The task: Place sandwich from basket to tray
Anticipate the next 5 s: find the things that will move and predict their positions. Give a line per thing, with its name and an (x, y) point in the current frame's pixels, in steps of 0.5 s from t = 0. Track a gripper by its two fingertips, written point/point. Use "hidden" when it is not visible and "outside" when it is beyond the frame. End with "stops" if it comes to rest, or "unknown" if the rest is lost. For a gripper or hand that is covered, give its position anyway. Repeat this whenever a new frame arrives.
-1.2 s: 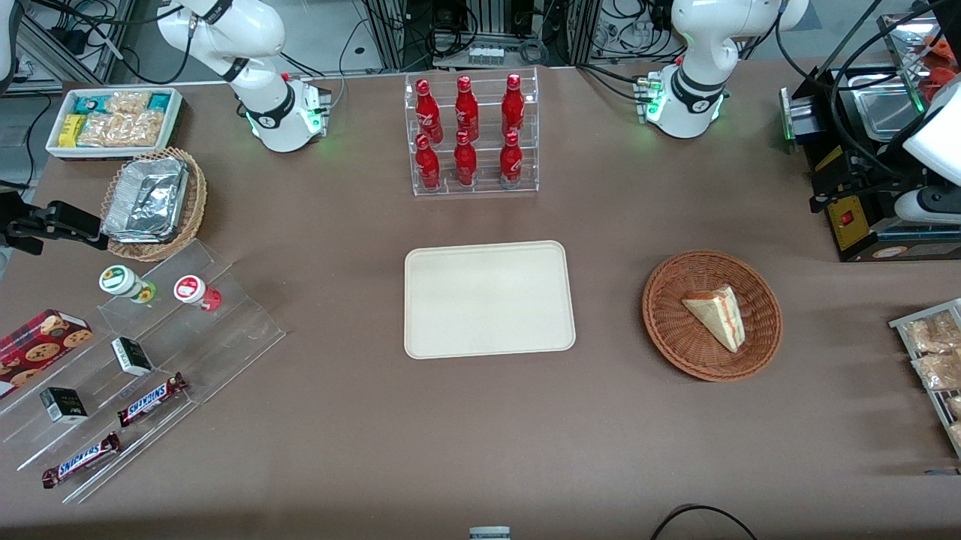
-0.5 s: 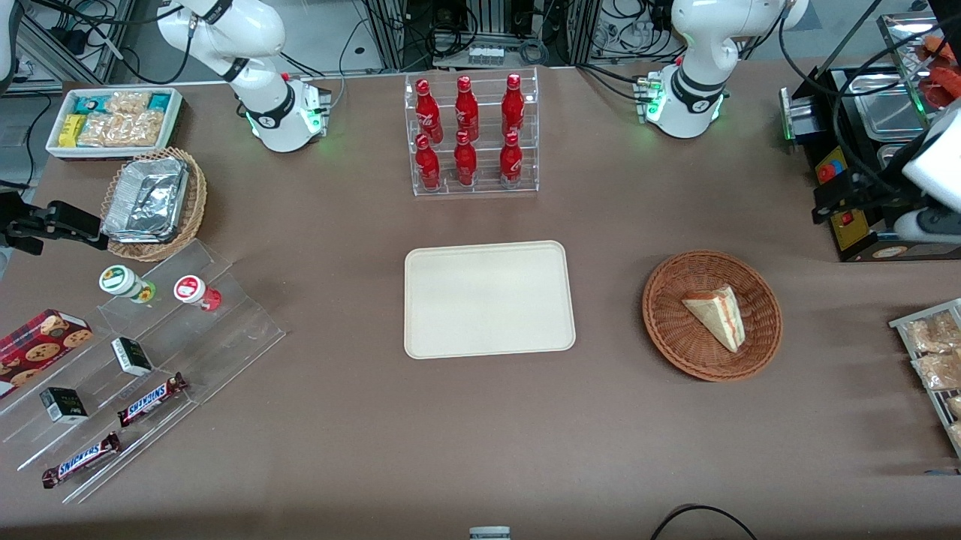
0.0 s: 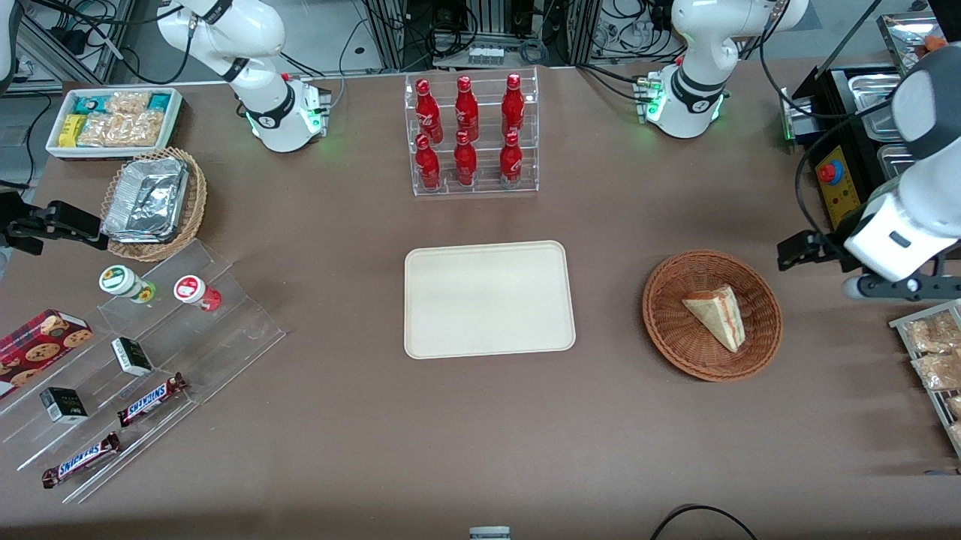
triangular sandwich: (718, 316) (718, 316) (718, 316) (718, 316) (718, 316) (718, 316) (718, 315) (703, 313) (658, 309) (584, 303) (509, 297)
gripper: (782, 266)/(839, 266) (756, 288)/(804, 275) (732, 303)/(770, 283) (716, 306)/(750, 286) (711, 310)/(744, 290) (708, 310)/(735, 293) (716, 309)/(726, 302) (717, 297)/(724, 293) (653, 286)/(661, 284) (559, 283)/(567, 282) (499, 276)/(506, 276)

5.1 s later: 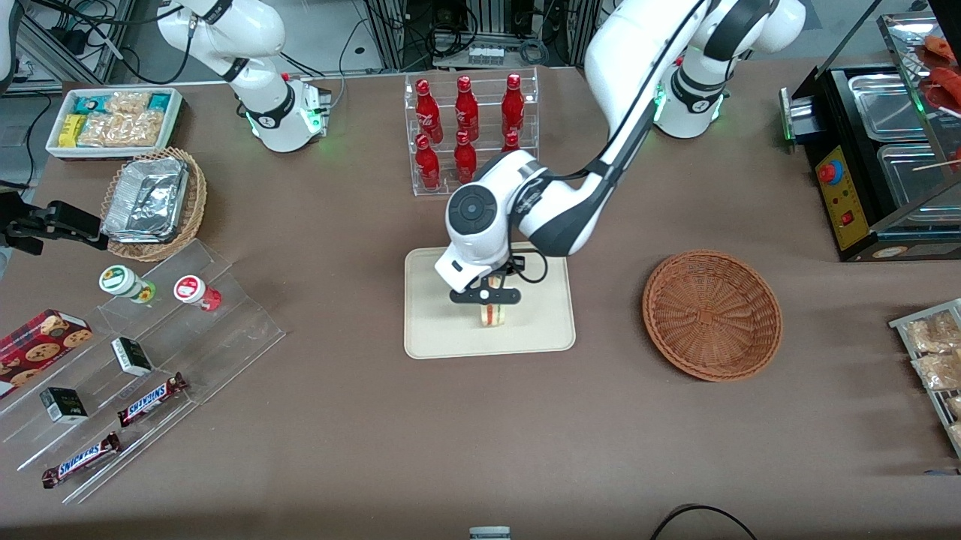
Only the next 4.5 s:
gripper: (492, 275)/(499, 275) (480, 273)/(487, 273) (476, 276)/(490, 275) (464, 279)/(506, 276) (518, 254)/(569, 241) (608, 224)/(666, 208) (711, 212)/(776, 201) (812, 201)/(879, 196) (832, 194)/(897, 194) (830, 193)/(897, 194)

